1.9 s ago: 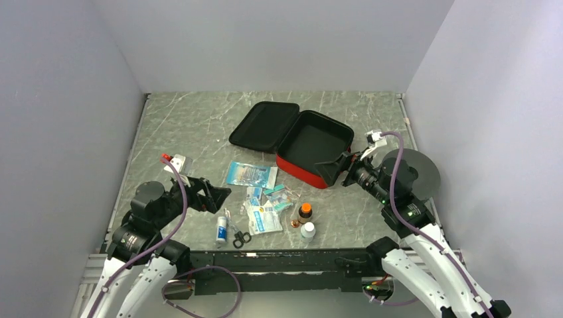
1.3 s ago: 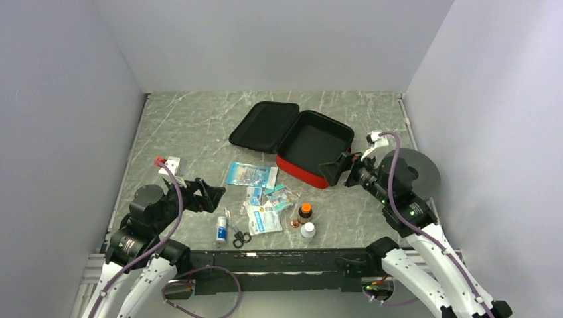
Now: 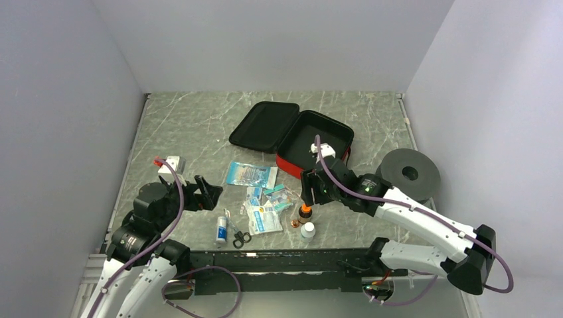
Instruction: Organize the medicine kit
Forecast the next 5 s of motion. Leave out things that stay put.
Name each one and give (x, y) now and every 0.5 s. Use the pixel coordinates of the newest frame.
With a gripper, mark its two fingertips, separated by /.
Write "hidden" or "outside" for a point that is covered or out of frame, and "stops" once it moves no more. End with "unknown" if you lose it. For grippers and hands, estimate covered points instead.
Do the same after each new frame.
brown bottle with orange cap: (305, 213) (305, 213) (305, 213) (304, 214) (303, 212) (302, 200) (305, 167) (309, 144) (301, 152) (295, 159) (292, 157)
robot's right gripper: (303, 195)/(319, 190) (300, 205)/(315, 200) (302, 209)/(316, 205) (301, 209)/(311, 206) (302, 209)/(309, 206) (301, 195)/(309, 193) (310, 160)/(318, 160) (313, 139)/(319, 141) (308, 151)/(313, 155) (301, 157)/(305, 161) (298, 155)/(301, 159)

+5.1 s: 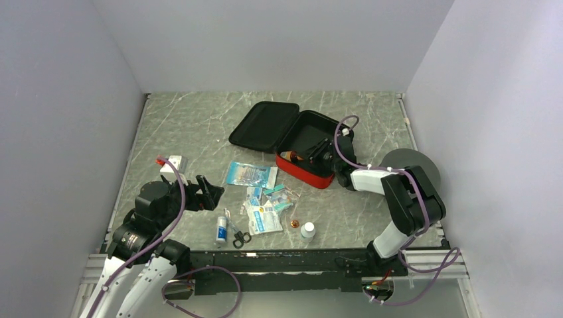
white bottle with teal label: (308, 230) (308, 230) (308, 230) (308, 230) (308, 230) (308, 230) (308, 230) hidden (306, 228) (305, 215) (305, 176)
robot's right gripper: (298, 155)/(301, 159) (300, 158)/(309, 166) (310, 147)/(325, 154) (307, 166)/(325, 164) (297, 196)/(314, 187) (300, 219)/(316, 209) (300, 228)/(316, 218) (303, 228)/(314, 222) (305, 227)/(312, 223) (304, 214)/(311, 211) (309, 170)/(317, 169)

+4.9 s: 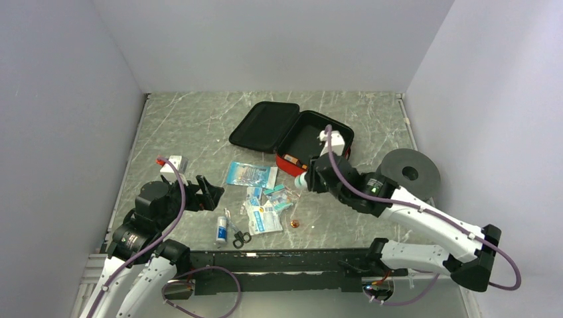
white bottle with teal label: (304, 180) (307, 146) (305, 147) (302, 149) (297, 149) (298, 151) (300, 154) (301, 155) (301, 155) (301, 155) hidden
robot's right gripper: (307, 175)/(315, 174) (314, 141)/(321, 143) (313, 141)/(318, 144) (311, 144)/(315, 148) (305, 147)/(308, 151) (302, 150)/(305, 154) (303, 155)/(313, 163) (307, 147)/(320, 153) (296, 151)/(313, 150) (279, 176)/(296, 169) (274, 193)/(284, 189)

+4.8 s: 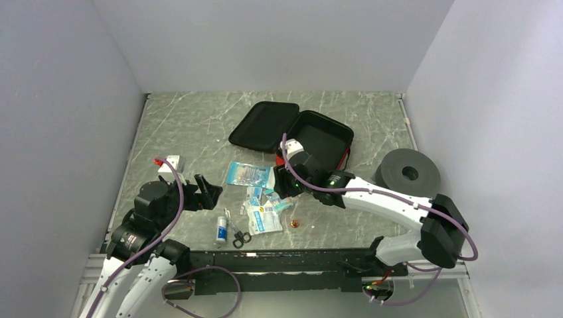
small clear zip bag with teal contents: (281, 198) (281, 198) hidden hidden hidden hidden hidden (309, 141) stops
robot's right gripper: (275, 189)/(287, 183) (274, 200)/(283, 196) (274, 205)/(281, 201) (274, 204)/(280, 202) (276, 203)/(276, 202) (278, 203)/(279, 202) (285, 186)/(286, 186) (307, 152)/(307, 152) (314, 147)/(314, 147) (313, 141)/(313, 141) (307, 141)/(307, 142)

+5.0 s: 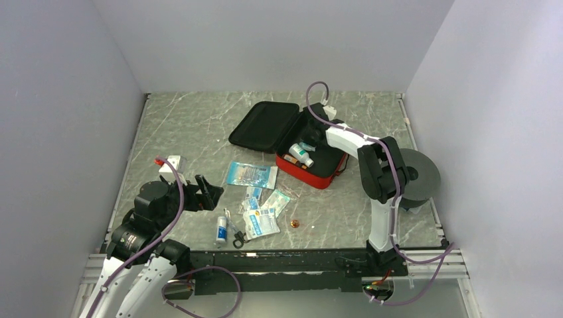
white and blue gauze packet: (260, 223) (260, 223) (260, 223) (260, 223) (260, 223) (260, 223) (260, 223) (260, 223) (260, 223) (263, 219) (269, 202)
robot's right gripper: (307, 142)/(307, 142) (301, 136)/(306, 139) (304, 127)/(312, 131) (293, 130)/(309, 133) (286, 173)/(303, 171) (278, 205)/(293, 201) (272, 219)/(285, 217) (268, 228)/(279, 226) (270, 228)/(275, 228) (273, 226)/(273, 226) (275, 210)/(275, 210)

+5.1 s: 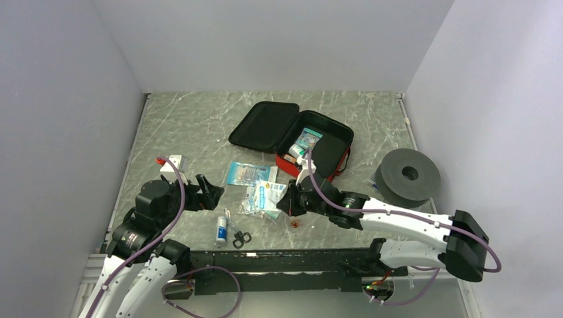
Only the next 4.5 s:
white and blue gauze packet: (271, 196) (295, 160) (311, 142) (315, 133) (312, 133) stops
robot's right gripper: (278, 204)/(278, 204) (300, 168)/(300, 168) (317, 152)/(317, 152) (320, 142)/(320, 142) (317, 139)/(317, 139) (316, 141)/(316, 141) (315, 138)/(315, 139) (317, 134)/(324, 140) (318, 125)/(329, 131) (295, 145)/(311, 144)

